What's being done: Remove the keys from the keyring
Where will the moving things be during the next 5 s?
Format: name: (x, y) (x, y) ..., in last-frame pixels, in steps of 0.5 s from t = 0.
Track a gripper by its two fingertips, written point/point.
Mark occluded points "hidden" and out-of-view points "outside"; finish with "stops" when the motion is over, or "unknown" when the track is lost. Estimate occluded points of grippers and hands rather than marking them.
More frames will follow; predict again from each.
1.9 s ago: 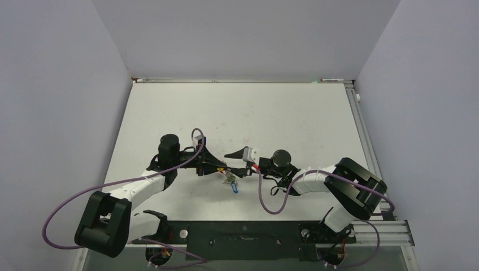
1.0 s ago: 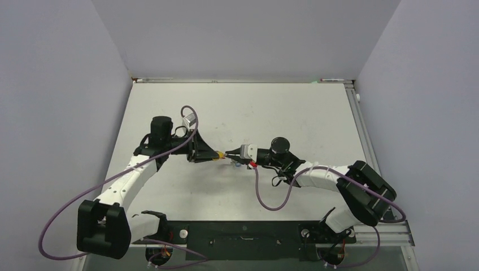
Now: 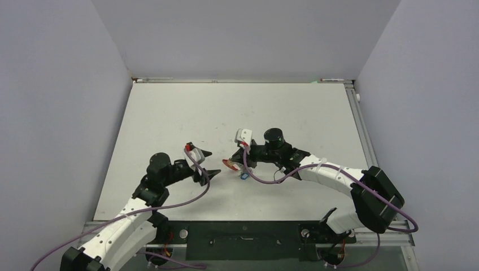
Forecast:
key with green tag: (242, 173) (242, 176) (241, 176) (240, 175) (242, 176) (242, 176) (249, 179) (250, 180) (245, 179) stops
robot's left gripper: (212, 154)/(219, 168) (223, 154)/(229, 166) (224, 154)/(231, 164) (224, 152)/(231, 160) (226, 154)/(229, 156) (226, 156)/(227, 158) (228, 160)/(229, 161) (230, 160)/(230, 160) (232, 160)/(232, 160) (226, 160)/(226, 160) (226, 159)/(226, 159)

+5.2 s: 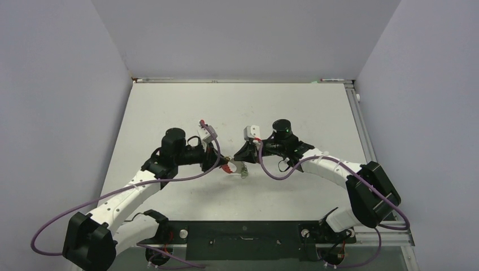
metal keyring plate with red handle: (234, 166) (224, 168) (221, 168) (220, 168) (223, 163) (221, 162) (221, 162) (232, 163) (227, 167) stops
key with yellow tag: (227, 159) (225, 153) (224, 150) stops
key with blue tag: (245, 174) (235, 174) (230, 172) (225, 170) (232, 165) (230, 165) (229, 166) (237, 163) (229, 166) (228, 166) (231, 163)
key with green tag: (244, 174) (234, 174) (228, 171) (223, 167) (231, 166) (229, 167) (227, 167) (235, 162) (226, 162) (224, 162) (229, 162)
robot's left gripper: (227, 160)/(227, 160) (226, 156)/(226, 156) (224, 152)/(224, 152) (224, 149)/(224, 149) (225, 148)/(225, 148) (225, 149)/(225, 149) (221, 146)/(221, 146) (221, 149)/(221, 149) (224, 151)/(224, 151) stops
robot's right gripper: (235, 157)/(235, 156) (233, 157)/(232, 149) (234, 156)/(234, 147) (227, 153)/(229, 146) (227, 150)/(228, 145) (226, 148)/(227, 146) (227, 147)/(227, 147) (229, 149)/(229, 148) (229, 155)/(230, 152) (227, 154)/(228, 148) (227, 151)/(227, 150)

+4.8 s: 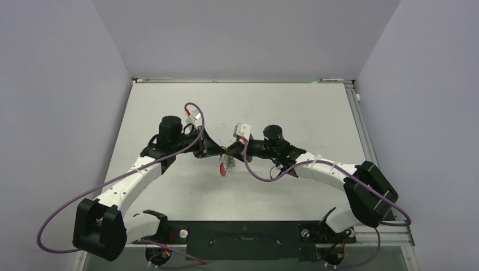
metal keyring plate with red handle: (227, 164) (226, 164) (228, 165) (230, 164) (231, 160) (232, 155) (231, 149) (226, 149) (226, 150) (225, 144) (221, 141)
key with yellow tag: (223, 150) (219, 149) (219, 150) (217, 149) (184, 148) (173, 150) (170, 151) (169, 151) hidden hidden (169, 151)
key with blue tag: (231, 163) (231, 164) (230, 164) (228, 165) (228, 163) (228, 159) (239, 153) (237, 153) (237, 153) (235, 149) (231, 149)
key with green tag: (230, 162) (228, 162) (225, 160) (225, 159) (225, 157) (227, 155) (242, 152) (237, 152) (237, 152) (235, 148) (230, 149)
robot's left gripper: (225, 151)/(225, 151) (221, 148)/(221, 148) (221, 150)/(221, 150) (219, 148)/(219, 148) (185, 146)/(185, 146) (175, 149)/(175, 149) (167, 151)/(169, 151) (178, 134)/(193, 139) (212, 142)/(221, 151) (223, 143)/(223, 143) (215, 137)/(215, 137)
robot's right gripper: (227, 151)/(227, 149) (226, 150)/(226, 149) (228, 151)/(228, 151) (229, 149)/(229, 149) (232, 147)/(233, 147) (233, 140)/(233, 140) (237, 137)/(237, 137) (230, 137)/(230, 137) (227, 137)/(227, 137) (229, 136)/(231, 133) (244, 127)/(252, 119)

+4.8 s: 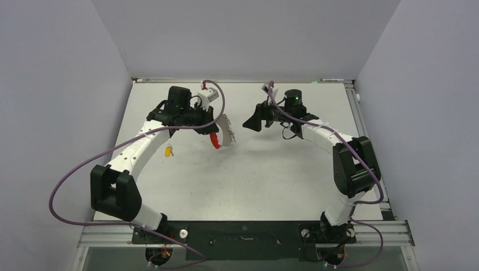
metal keyring plate with red handle: (222, 132) (219, 160) (216, 157) (213, 153) (210, 140) (208, 144) (215, 144) (223, 143) (223, 147) (223, 148) (218, 139)
key with blue tag: (232, 141) (229, 168) (225, 163) (220, 157) hidden hidden hidden (225, 156) (225, 161) (225, 165) (222, 156)
key with green tag: (231, 141) (228, 166) (221, 161) (214, 156) hidden hidden hidden (213, 158) (214, 160) (215, 163) (211, 158)
robot's left gripper: (218, 130)/(218, 130) (216, 156)/(216, 156) (215, 159)/(215, 159) (204, 150)/(204, 150) (202, 137)/(202, 137) (201, 145)/(202, 136) (180, 119)/(191, 121) (204, 135)/(209, 146) (210, 147)/(211, 153) (212, 151)/(212, 151) (210, 141)/(210, 141)
robot's right gripper: (243, 125)/(251, 118) (243, 143)/(249, 134) (240, 162)/(242, 152) (234, 144)/(239, 127) (217, 163)/(216, 143) (217, 145)/(218, 143) (234, 135)/(235, 134) (231, 142)/(231, 141) (232, 148)/(231, 147) (231, 147)/(231, 146) (234, 138)/(237, 125)

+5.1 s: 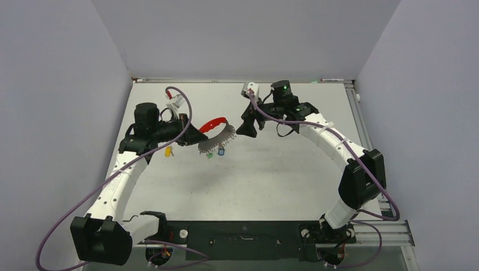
metal keyring plate with red handle: (216, 135) (210, 122) (208, 117) (208, 117) (209, 118) (206, 123) (209, 132) (216, 145) (223, 151) (224, 153) (224, 141)
key with blue tag: (221, 151) (218, 137) (212, 132) (215, 131) (216, 131) (212, 136) (217, 147) (227, 163) (232, 168) (233, 169) (231, 155)
key with green tag: (210, 155) (205, 148) (204, 139) (207, 138) (209, 138) (209, 141) (214, 150) (223, 163) (229, 168) (228, 168) (226, 157)
robot's left gripper: (207, 137)/(207, 137) (199, 125)/(199, 125) (200, 120)/(200, 120) (200, 121)/(200, 121) (200, 121)/(200, 120) (197, 121)/(197, 121) (203, 139)/(203, 139) (211, 152)/(211, 152) (217, 156)/(217, 156) (218, 158)/(218, 158) (217, 147)/(217, 147)
robot's right gripper: (236, 131)/(241, 118) (227, 141)/(229, 134) (215, 146)/(217, 135) (208, 143)/(209, 133) (206, 145)/(207, 138) (207, 145)/(207, 141) (217, 155)/(218, 152) (224, 161)/(225, 158) (232, 164)/(232, 161) (235, 168)/(236, 165) (231, 159)/(232, 156)

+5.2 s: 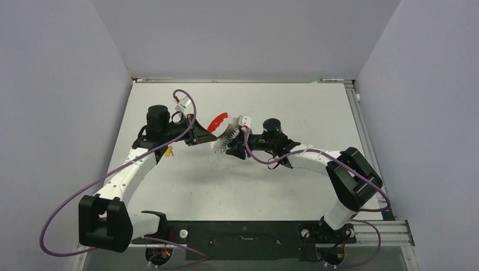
metal keyring plate with red handle: (223, 132) (221, 127) (219, 121) (219, 119) (218, 119) (216, 118) (215, 118) (215, 125) (217, 140) (222, 151) (224, 156)
key with blue tag: (231, 145) (228, 141) (225, 136) (226, 132) (226, 131) (225, 128) (225, 129) (225, 135) (224, 152) (227, 163) (228, 167)
key with green tag: (225, 149) (222, 146) (219, 142) (223, 137) (223, 135) (221, 136) (221, 136) (223, 144) (230, 161) (236, 168) (238, 172)
robot's left gripper: (216, 138)/(216, 138) (211, 130)/(211, 130) (212, 127)/(212, 127) (212, 125)/(212, 125) (211, 125)/(211, 125) (210, 124)/(210, 124) (209, 123)/(209, 123) (208, 126)/(208, 126) (210, 146)/(210, 146) (215, 158)/(215, 158) (217, 160)/(217, 160)
robot's right gripper: (227, 150)/(228, 145) (224, 144)/(227, 134) (222, 145)/(225, 133) (219, 142)/(221, 136) (218, 143)/(221, 133) (218, 140)/(220, 135) (219, 138)/(221, 133) (219, 139)/(220, 139) (228, 158)/(228, 158) (234, 165)/(234, 165) (235, 169)/(235, 169)

